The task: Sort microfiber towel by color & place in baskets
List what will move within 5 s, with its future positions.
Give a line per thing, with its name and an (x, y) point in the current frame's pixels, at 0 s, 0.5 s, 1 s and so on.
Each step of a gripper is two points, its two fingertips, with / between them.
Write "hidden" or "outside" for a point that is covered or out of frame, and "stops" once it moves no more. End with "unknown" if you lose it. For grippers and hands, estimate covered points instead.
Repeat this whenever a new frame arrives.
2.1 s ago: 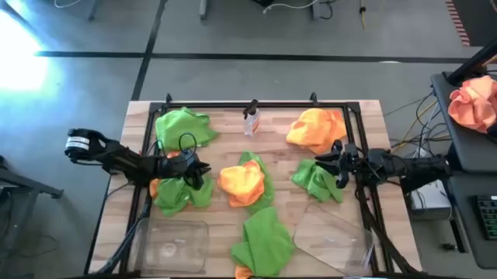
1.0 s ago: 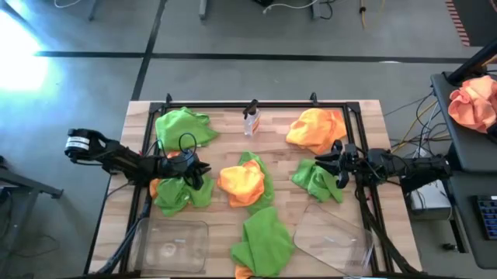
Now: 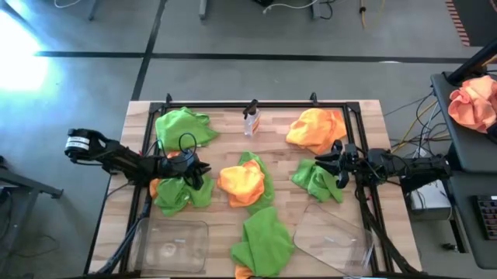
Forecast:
robot's left gripper: (210, 165)/(211, 168) (210, 165)/(211, 168) (210, 165)/(211, 168) (210, 165)/(211, 168) (210, 165)/(211, 168) (215, 163)/(216, 166) (224, 166)/(225, 169) (234, 167)/(235, 170) (244, 169)/(244, 172) (248, 167)/(248, 170) (235, 161)/(234, 165)
robot's right gripper: (313, 163)/(313, 160) (313, 163)/(313, 160) (313, 163)/(313, 159) (313, 160)/(313, 156) (313, 156)/(314, 153) (313, 155)/(314, 152) (313, 155)/(314, 152) (313, 155)/(314, 153) (318, 156)/(320, 153) (316, 159)/(317, 155) (323, 151)/(324, 146)

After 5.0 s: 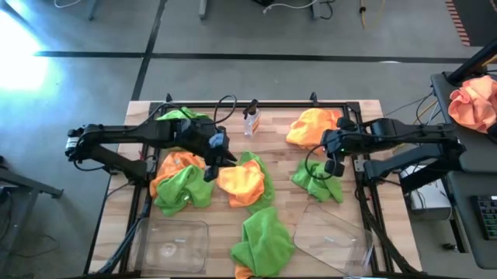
robot's left gripper: (235, 161)/(234, 165) (227, 161)/(227, 165) (227, 157)/(227, 160) (225, 157)/(225, 161) stops
robot's right gripper: (323, 151)/(324, 146) (335, 154)/(336, 150) (330, 147)/(332, 143) (329, 151)/(330, 147) (322, 171)/(323, 167) (321, 176)/(322, 172) (326, 178)/(329, 169) (320, 179)/(323, 170) (321, 180)/(324, 172) (320, 180)/(322, 174) (320, 177)/(320, 177)

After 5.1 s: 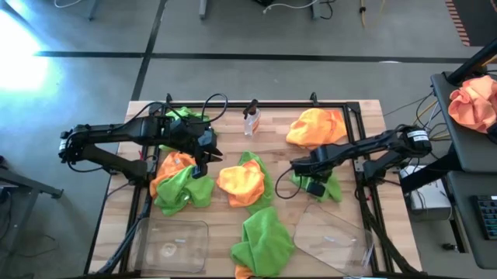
green microfiber towel: (316, 181) (312, 179) (307, 171) (313, 195) (332, 219) (342, 246) (337, 248) stops
robot's left gripper: (222, 155)/(222, 159) (222, 155)/(221, 159) (219, 156)/(219, 160) (217, 157)/(217, 161) (217, 157)/(216, 161) (220, 156)/(220, 160) (222, 156)/(222, 160) (221, 157)/(221, 161) (215, 157)/(214, 161) (210, 163)/(209, 166) (213, 156)/(212, 160)
robot's right gripper: (321, 176)/(321, 176) (318, 167)/(318, 167) (315, 166)/(315, 166) (328, 198)/(328, 198) (343, 233)/(344, 233) (362, 253)/(362, 253) (351, 248)/(352, 247) (342, 237)/(345, 232) (310, 191)/(312, 187) (303, 159)/(305, 155) (305, 144)/(307, 142)

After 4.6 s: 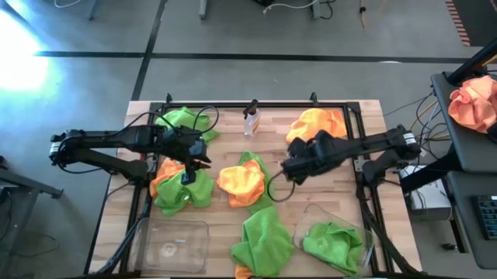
robot's left gripper: (211, 163)/(210, 166) (214, 154)/(213, 158) (223, 146)/(223, 149) (224, 136)/(224, 140) stops
robot's right gripper: (303, 154)/(305, 151) (306, 142)/(309, 140) (318, 137)/(320, 135) (310, 145)/(311, 142) (316, 130)/(318, 128) (311, 132)/(314, 130) (313, 132)/(317, 128) (313, 139)/(318, 134) (312, 139)/(316, 134) (314, 137)/(314, 137) (310, 129)/(310, 129)

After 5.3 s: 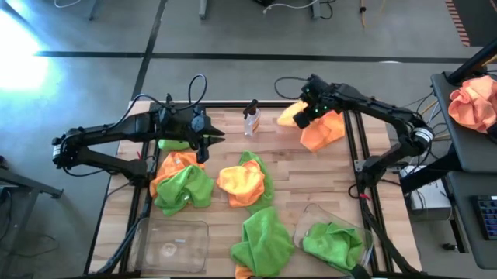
orange microfiber towel: (303, 112) (294, 106) (275, 117) (256, 129) (247, 138) (246, 141) (247, 144) stops
robot's left gripper: (224, 134)/(224, 138) (223, 131)/(224, 135) (224, 130)/(225, 134) (231, 134)/(232, 138) (237, 143)/(237, 147) (238, 138)/(238, 148) (242, 132)/(242, 144) (242, 133)/(242, 144) (242, 134)/(242, 143) (242, 138)/(242, 139) (242, 138)/(242, 139)
robot's right gripper: (306, 113)/(306, 113) (297, 107)/(297, 107) (282, 121)/(282, 121) (263, 133)/(263, 133) (255, 134)/(255, 134) (256, 135)/(256, 135) (256, 142)/(256, 142) (248, 140)/(248, 140) stops

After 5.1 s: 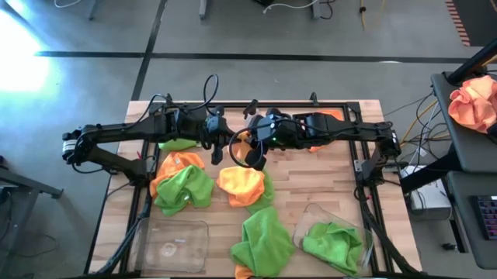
orange microfiber towel: (247, 146) (241, 145) (232, 147) (205, 163) (192, 184) (187, 209) (182, 235) (184, 238) (187, 242) (188, 245) (186, 248)
robot's left gripper: (242, 138)/(242, 139) (240, 140)/(240, 140) (222, 144)/(222, 144) (197, 157)/(197, 158) (181, 192)/(181, 192) (183, 213)/(184, 214) (178, 235)/(179, 236) (176, 254)/(177, 255) (177, 251)/(177, 252) (186, 244)/(186, 245) (180, 248)/(182, 252)
robot's right gripper: (246, 140)/(248, 136) (247, 140)/(251, 132) (262, 122)/(266, 115) (267, 111)/(271, 106) (269, 110)/(274, 105) (278, 113)/(282, 108) (287, 116)/(291, 111) stops

